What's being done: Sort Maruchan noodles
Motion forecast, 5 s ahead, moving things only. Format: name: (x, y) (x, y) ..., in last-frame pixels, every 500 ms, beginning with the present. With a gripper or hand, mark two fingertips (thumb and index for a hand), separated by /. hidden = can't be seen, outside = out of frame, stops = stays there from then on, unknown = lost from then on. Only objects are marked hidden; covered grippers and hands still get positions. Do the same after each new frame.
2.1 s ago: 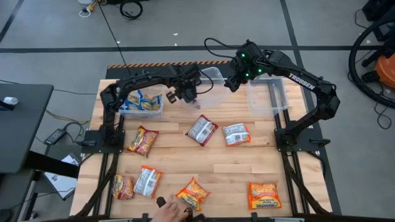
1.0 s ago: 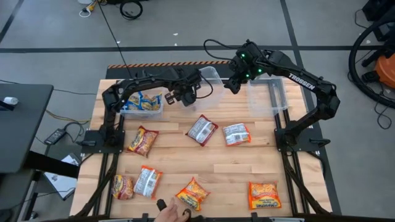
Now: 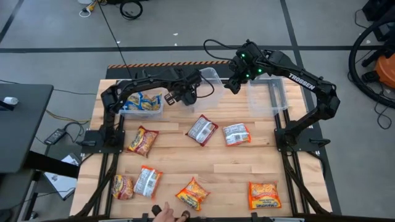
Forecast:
dark red packet with white label: (202, 130) (202, 130) (202, 130) (202, 130) (202, 130) (202, 130) (202, 130) (202, 130) (200, 122) (198, 113) (201, 96)
hand on the left: (186, 217)/(167, 202) (175, 221)/(160, 213) (172, 221)/(159, 215) outside outside outside outside outside outside outside outside
robot's left gripper: (188, 93)/(182, 97) (182, 99)/(178, 102) (183, 98)/(179, 101) (185, 110)/(183, 115) (188, 143)/(186, 146) (193, 146)/(191, 150) (196, 136)/(194, 143) (195, 136)/(193, 142) (195, 138)/(195, 139) (199, 141)/(199, 142) (193, 93)/(193, 93)
robot's right gripper: (224, 87)/(229, 81) (223, 88)/(229, 82) (224, 89)/(230, 83) (223, 92)/(228, 84) (233, 107)/(236, 96) (232, 125)/(237, 115) (229, 132)/(235, 122) (229, 131)/(235, 121) (229, 133)/(235, 123) (229, 132)/(234, 122) (227, 125)/(232, 115)

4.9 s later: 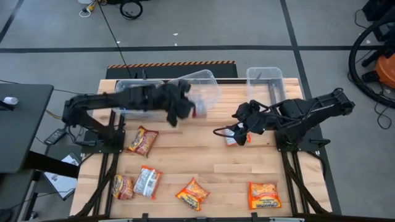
dark red packet with white label: (197, 107) (194, 97) (185, 98) stops
red and yellow noodle packet: (143, 141) (143, 141) (143, 141) (143, 141) (143, 141) (143, 141) (143, 141) (144, 141) (148, 141) (148, 146) (147, 152)
robot's left gripper: (194, 104)/(194, 104) (191, 80)/(191, 80) (189, 89)/(189, 89) (187, 93)/(187, 93) (185, 91)/(184, 92) (184, 91)/(182, 95) (157, 123)/(157, 127) (135, 143)/(140, 147) (144, 142)/(151, 143) (154, 142)/(159, 145) (154, 141)/(159, 147)
robot's right gripper: (227, 127)/(232, 117) (223, 113)/(229, 102) (224, 97)/(230, 87) (224, 95)/(229, 85) (224, 96)/(229, 86) (224, 96)/(229, 86) (222, 99)/(227, 89) (227, 123)/(231, 112) (229, 133)/(232, 123) stops

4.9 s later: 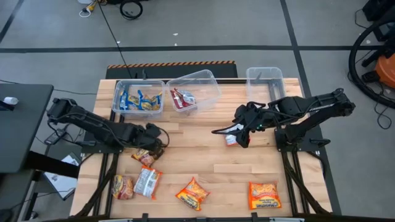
red and yellow noodle packet: (147, 152) (147, 152) (147, 151) (150, 149) (152, 147) (155, 144) (169, 139) (186, 133) (203, 128) (206, 130) (212, 124)
robot's left gripper: (154, 140)/(159, 146) (161, 144)/(161, 151) (162, 143)/(160, 150) (156, 142)/(153, 147) (154, 144)/(151, 148) (152, 142)/(152, 142) (168, 128)/(168, 128) (194, 125)/(194, 125) (201, 125)/(201, 125) (211, 125)/(211, 125) (213, 120)/(213, 120)
robot's right gripper: (229, 133)/(233, 123) (228, 132)/(232, 121) (227, 131)/(231, 120) (225, 130)/(229, 120) (225, 131)/(229, 121) (225, 130)/(229, 120) (210, 138)/(213, 126) (198, 137)/(204, 121) (203, 133)/(210, 122) (212, 126)/(220, 123) (217, 128)/(224, 126)

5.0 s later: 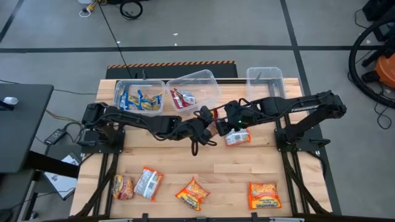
red and yellow noodle packet: (212, 124) (212, 125) (215, 129) (213, 119) (210, 118) (211, 119) (208, 109) (201, 93) (195, 91) (192, 95) (192, 95)
robot's left gripper: (213, 120)/(213, 120) (214, 121)/(214, 121) (217, 125)/(217, 125) (217, 118)/(217, 118) (221, 122)/(221, 122) (217, 116)/(216, 119) (174, 105)/(177, 115) (146, 96)/(150, 105) (144, 96)/(148, 104) (143, 96)/(148, 103) (148, 104)/(152, 111)
robot's right gripper: (217, 128)/(224, 126) (215, 129)/(221, 126) (220, 130)/(224, 125) (217, 125)/(222, 121) (218, 126)/(222, 122) (220, 124)/(220, 123) (215, 105)/(215, 105) (204, 90)/(205, 90) (199, 94)/(200, 94) (203, 95)/(204, 94) (194, 92)/(197, 92)

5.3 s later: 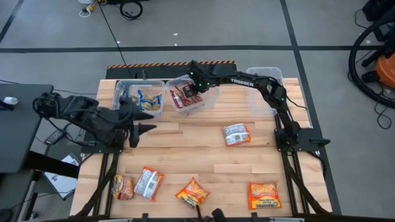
red and yellow noodle packet: (123, 187) (123, 187) (123, 187) (123, 187) hidden hidden hidden (159, 180) stops
orange packet with white label: (149, 183) (149, 183) (149, 183) (149, 183) (149, 183) (155, 181) (167, 176) (178, 171) stops
robot's left gripper: (154, 117)/(156, 126) (141, 154)/(143, 162) (123, 184)/(126, 194) (116, 195)/(122, 209) (116, 189)/(121, 202) (119, 185)/(123, 197) (159, 171)/(163, 184) (142, 178)/(145, 191) (145, 175)/(149, 181) (150, 171)/(153, 174) (153, 168)/(155, 170)
robot's right gripper: (191, 93)/(196, 91) (195, 83)/(199, 79) (209, 96)/(213, 91) (224, 126)/(226, 118) (227, 134)/(229, 126) (225, 136)/(228, 129) (226, 136)/(228, 128) (228, 143)/(229, 136) (219, 139)/(222, 132) (216, 138)/(219, 132) (214, 135)/(218, 129)

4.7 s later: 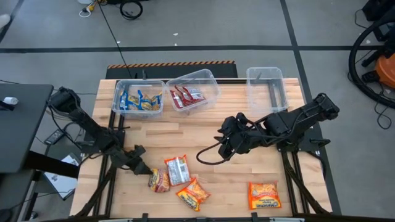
red and yellow noodle packet: (159, 181) (160, 183) (160, 183) (162, 185) (166, 182) (175, 169) (190, 144) (196, 130) (200, 127) (199, 118) (199, 91)
robot's left gripper: (151, 171)/(153, 174) (152, 172)/(154, 174) (150, 175)/(152, 177) (152, 177)/(153, 179) (156, 187)/(156, 187) (164, 167)/(164, 167) (180, 142)/(180, 143) (184, 128)/(184, 129) (190, 126)/(190, 127) (183, 117)/(185, 124) (151, 97)/(156, 109)
robot's right gripper: (215, 138)/(218, 132) (214, 134)/(217, 128) (214, 135)/(217, 129) (214, 136)/(217, 130) (212, 136)/(215, 129) (201, 146)/(200, 131) (200, 142)/(200, 127) (196, 134)/(198, 120) (195, 130)/(196, 122) (193, 123)/(195, 116) (192, 86)/(196, 82)

